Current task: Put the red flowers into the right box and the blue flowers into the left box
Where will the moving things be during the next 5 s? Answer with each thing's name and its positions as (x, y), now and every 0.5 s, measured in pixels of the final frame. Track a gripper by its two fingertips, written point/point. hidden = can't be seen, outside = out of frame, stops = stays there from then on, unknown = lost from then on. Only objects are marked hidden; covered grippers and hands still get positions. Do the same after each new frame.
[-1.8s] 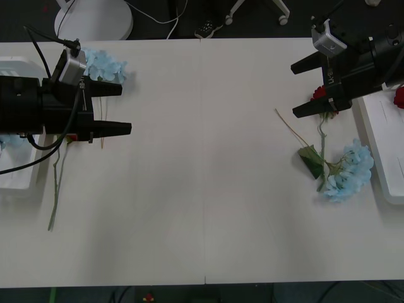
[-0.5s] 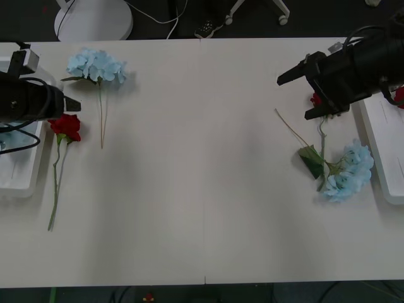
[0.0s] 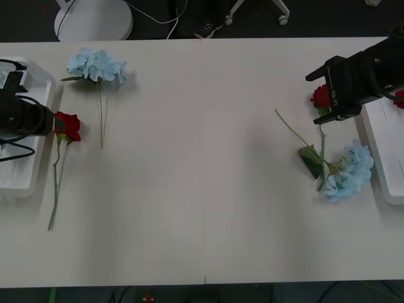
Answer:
red rose: (61, 160) (61, 160) (61, 160) (61, 160) (61, 160) (61, 160) (61, 160) (66, 160) (74, 150) (98, 113) (152, 85)
blue hydrangea: (332, 163) (332, 163) (332, 163) (332, 163) (332, 163) (333, 164) (334, 165) (326, 158) (314, 131) (299, 90) (289, 102)
robot's left gripper: (61, 126)/(25, 128) (74, 146)/(41, 140) (72, 149)/(39, 144) (72, 149)/(39, 144) (77, 150)/(44, 144) (83, 153)/(51, 148) (83, 156)/(51, 152) (72, 155)/(65, 154) (69, 147)/(69, 147) (109, 109)/(108, 109) (162, 77)/(161, 77)
robot's right gripper: (308, 81)/(315, 118) (316, 97)/(311, 127) (322, 116)/(314, 145) (315, 130)/(308, 158) (319, 138)/(311, 165) (319, 143)/(311, 170) (318, 153)/(314, 166) (311, 161)/(311, 161) (303, 135)/(303, 135) (288, 94)/(288, 94) (283, 111)/(283, 111)

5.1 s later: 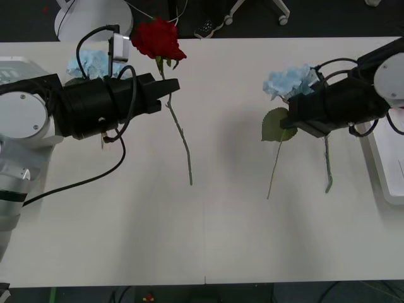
red rose: (165, 87) (218, 82) (222, 79) (221, 76) (220, 75) (220, 74) (220, 76) (220, 77) (229, 83) (342, 71) hidden
blue hydrangea: (288, 114) (292, 148) (295, 150) stops
robot's left gripper: (175, 82)/(175, 82) (229, 77)/(229, 77) (234, 73)/(234, 73) (233, 71)/(233, 71) (232, 69)/(232, 69) (232, 68)/(232, 68) (232, 67)/(232, 67) (235, 65)/(227, 68) (175, 69)/(165, 76) (113, 99)/(94, 100) (93, 89)/(66, 86)
robot's right gripper: (282, 123)/(282, 123) (293, 152)/(299, 154) (282, 146)/(309, 154) (308, 139)/(323, 138) (286, 157)/(290, 151) (241, 169)/(249, 158) (238, 165)/(241, 163) (240, 164)/(240, 164) (249, 163)/(249, 163) (357, 135)/(357, 135) outside

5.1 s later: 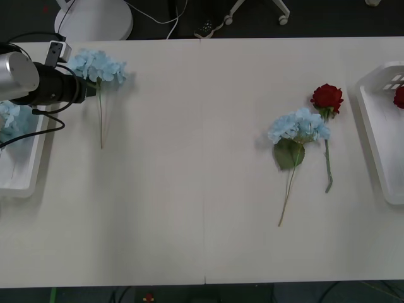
blue hydrangea: (97, 85) (97, 85) (102, 81) (89, 55) (57, 23) hidden hidden hidden hidden hidden hidden
red rose: (326, 126) (326, 126) (326, 126) (326, 126) (326, 126) (326, 126) (326, 126) (325, 126) (335, 117) (368, 94) hidden
robot's left gripper: (93, 91)/(66, 87) (112, 104)/(88, 100) (105, 109)/(104, 108) (108, 73)/(108, 73) outside outside outside outside (6, 109)/outside (84, 133)/(70, 123) (146, 153)/(135, 126)
robot's right gripper: outside outside outside outside (350, 120)/(382, 125) (322, 124)/(352, 126) (308, 123)/(337, 125) (306, 124)/(324, 125) (317, 126)/(317, 126) (334, 99)/(335, 99) outside

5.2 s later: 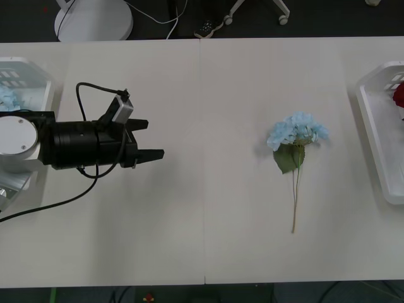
blue hydrangea: (297, 154) (297, 154) (297, 154) (297, 154) (297, 154) (297, 154) (297, 154) (297, 154) (296, 147) (294, 128) (274, 84)
robot's left gripper: (164, 152)/(150, 126) (172, 159)/(159, 133) (167, 150)/(156, 124) (167, 144)/(155, 118) (167, 144)/(155, 118) (166, 142)/(153, 116) (166, 142)/(153, 116) (166, 142)/(153, 116) (166, 142)/(153, 116) (166, 142)/(153, 116) (168, 127)/(152, 105)
robot's right gripper: outside outside outside (369, 94)/(398, 100) (315, 125)/(345, 129) (299, 159)/(330, 160) (285, 160)/(316, 163) (278, 165)/(309, 167) (290, 166)/(298, 167) (292, 158)/(292, 158) (276, 89)/(277, 89)

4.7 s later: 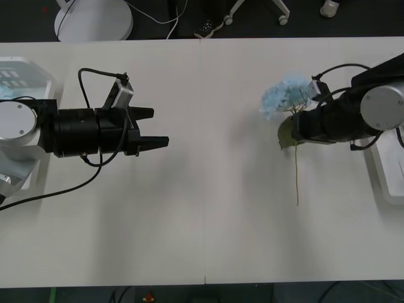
blue hydrangea: (293, 121) (261, 60) (209, 43) (172, 38) (172, 34) (133, 32) (59, 30) (15, 28) hidden hidden (5, 92)
robot's left gripper: (167, 138)/(154, 114) (167, 129)/(150, 108) (180, 125)/(161, 109) (193, 118)/(177, 110) (188, 116)/(188, 116) (181, 111)/(181, 111) (89, 87)/(89, 87) outside outside outside outside
robot's right gripper: (293, 133)/(293, 133) (265, 68)/(265, 68) (198, 52)/(198, 52) (165, 49)/(165, 49) (164, 46)/(164, 46) (160, 38)/(177, 42) (220, 57)/(238, 54) (305, 88)/(308, 57) (321, 112)/(318, 74) stops

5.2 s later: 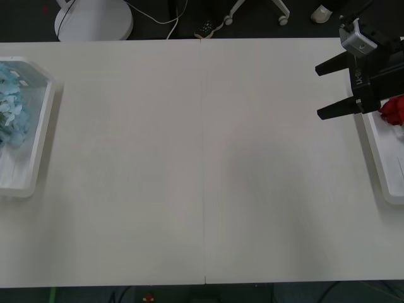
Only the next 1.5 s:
robot's left gripper: outside (38, 126)/(20, 114) (98, 130)/(88, 107) (131, 145)/(127, 112)

